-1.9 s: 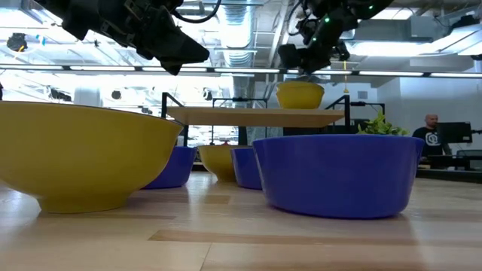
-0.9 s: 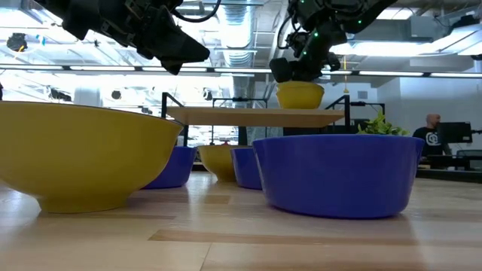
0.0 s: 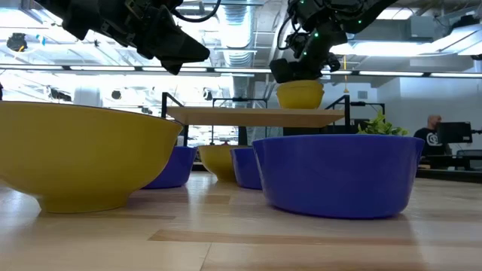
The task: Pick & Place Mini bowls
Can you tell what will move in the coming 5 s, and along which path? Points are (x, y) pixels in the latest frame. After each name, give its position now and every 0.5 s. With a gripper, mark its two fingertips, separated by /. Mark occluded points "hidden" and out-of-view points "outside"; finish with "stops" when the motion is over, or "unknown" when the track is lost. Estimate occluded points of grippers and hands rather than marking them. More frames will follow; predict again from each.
robot's left gripper: (209, 60)/(208, 59) (208, 62)/(207, 61) (203, 66)/(202, 65) (189, 53)/(186, 51) (163, 34)/(160, 31) (161, 79)/(157, 77) (169, 91)/(166, 89) (172, 123)/(169, 122) (192, 111)/(188, 113) (211, 99)/(209, 101) (209, 123)/(207, 125)
robot's right gripper: (291, 86)/(297, 85) (295, 83)/(301, 82) (295, 70)/(301, 69) (293, 49)/(299, 50) (302, 39)/(303, 44) (292, 61)/(291, 66) (261, 82)/(262, 85) (255, 84)/(255, 85) (256, 82)/(256, 84) (264, 61)/(262, 65) (272, 45)/(269, 51)

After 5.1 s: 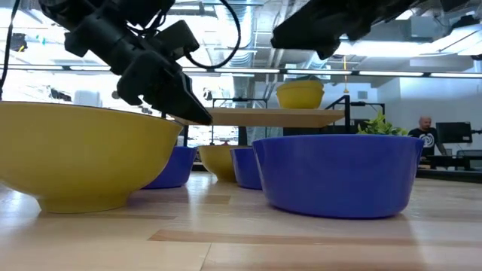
small yellow bowl with lemon pattern inside: (227, 162) (227, 162) (227, 162) (227, 162) (227, 162) (227, 162) (227, 162) (227, 162) (227, 162) (227, 151) (223, 127)
robot's left gripper: (210, 124)/(208, 126) (212, 128)/(211, 129) (203, 139)/(200, 141) (214, 124)/(213, 127) (216, 121)/(213, 122) (217, 123)/(212, 124) (211, 126)/(207, 127) (220, 147)/(217, 149) (215, 157)/(211, 160) (214, 158)/(213, 158) (215, 123)/(214, 123)
robot's right gripper: (274, 37)/(272, 44) (304, 34)/(300, 44) (305, 51)/(302, 58) (304, 52)/(301, 59) (309, 47)/(306, 56) (308, 48)/(305, 57) (305, 51)/(302, 59) (306, 50)/(303, 58) (308, 46)/(304, 54) (308, 46)/(304, 54) (303, 47)/(301, 54)

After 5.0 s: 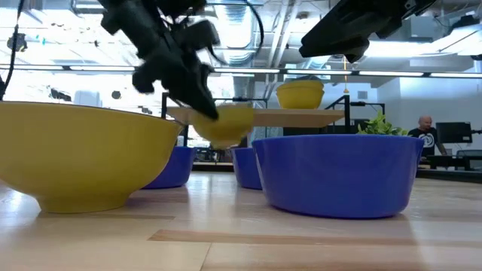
small yellow bowl with lemon pattern inside: (223, 125) (218, 88) (210, 90) (222, 95) (227, 93) stops
robot's left gripper: (215, 118)/(214, 118) (189, 82)/(188, 82) (146, 76)/(144, 76) (192, 106)/(191, 106) (192, 99)/(191, 100) (196, 97)/(195, 97) (197, 95)/(196, 96) (201, 94)/(200, 95) (205, 89)/(204, 90) (207, 87)/(206, 88) (207, 85)/(206, 86)
robot's right gripper: (302, 47)/(300, 55) (292, 34)/(290, 40) (274, 36)/(276, 44) (269, 34)/(271, 44) (265, 49)/(268, 56) (251, 46)/(254, 52) (241, 78)/(244, 81) (246, 77)/(249, 82) (250, 81)/(251, 83) (248, 82)/(248, 82) (246, 77)/(246, 77)

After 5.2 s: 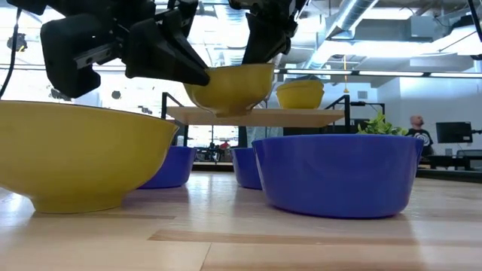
small yellow bowl with lemon pattern inside: (230, 89) (236, 98) (242, 107) (249, 104) (254, 76) (264, 57) (275, 85) (280, 102) (281, 106) stops
robot's left gripper: (206, 84)/(205, 85) (209, 83)/(198, 92) (213, 81)/(205, 89) (207, 67)/(200, 73) (184, 56)/(178, 59) (175, 59)/(171, 61) stops
robot's right gripper: (245, 74)/(245, 74) (249, 75)/(249, 75) (250, 76)/(250, 76) (256, 81)/(256, 81) (263, 45)/(263, 45) (275, 33)/(275, 33) (284, 62)/(284, 62) (284, 85)/(284, 85) stops

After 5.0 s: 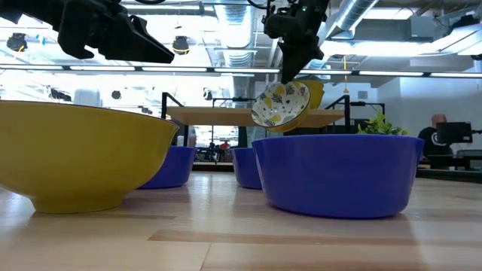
small yellow bowl with lemon pattern inside: (281, 106) (281, 106) (281, 106) (282, 106) (282, 106) (282, 106) (282, 106) (282, 106) (288, 131) hidden hidden
blue plastic bowl: hidden hidden hidden hidden hidden hidden hidden hidden (331, 149) (366, 156) (404, 166)
robot's left gripper: (175, 61)/(172, 62) (175, 61)/(172, 62) (176, 61)/(172, 62) (210, 90)/(206, 100) (242, 107)/(238, 118) (252, 119)/(248, 130) (260, 116)/(255, 127) (261, 118)/(256, 129) (261, 120)/(256, 131) (259, 124)/(259, 124) (259, 114)/(258, 115)
robot's right gripper: (284, 84)/(284, 84) (284, 83)/(284, 83) (284, 83)/(284, 83) (285, 83)/(285, 83) (285, 83)/(285, 83) (285, 83)/(285, 83) (285, 83)/(285, 83) (284, 82)/(284, 82) (276, 66)/(276, 66) (278, 63)/(278, 63) (292, 64)/(292, 64)

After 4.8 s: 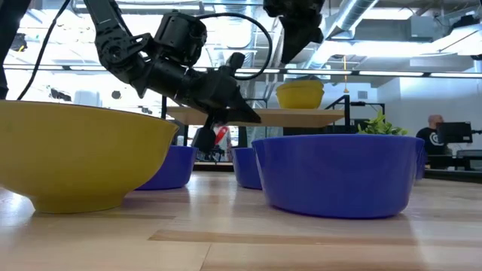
blue plastic bowl: (400, 163) (409, 169) stops
robot's left gripper: (259, 123)/(259, 123) (250, 78)/(250, 79) (204, 52)/(204, 52) (199, 57)/(196, 58) stops
robot's right gripper: (285, 64)/(285, 64) (303, 86)/(303, 86) (329, 120)/(329, 120) (317, 147)/(317, 147) (315, 162)/(311, 155) (312, 159)/(309, 151) (306, 156)/(304, 149) (306, 157)/(303, 150) (309, 160)/(306, 154) (308, 161)/(305, 155) (305, 159)/(302, 153)

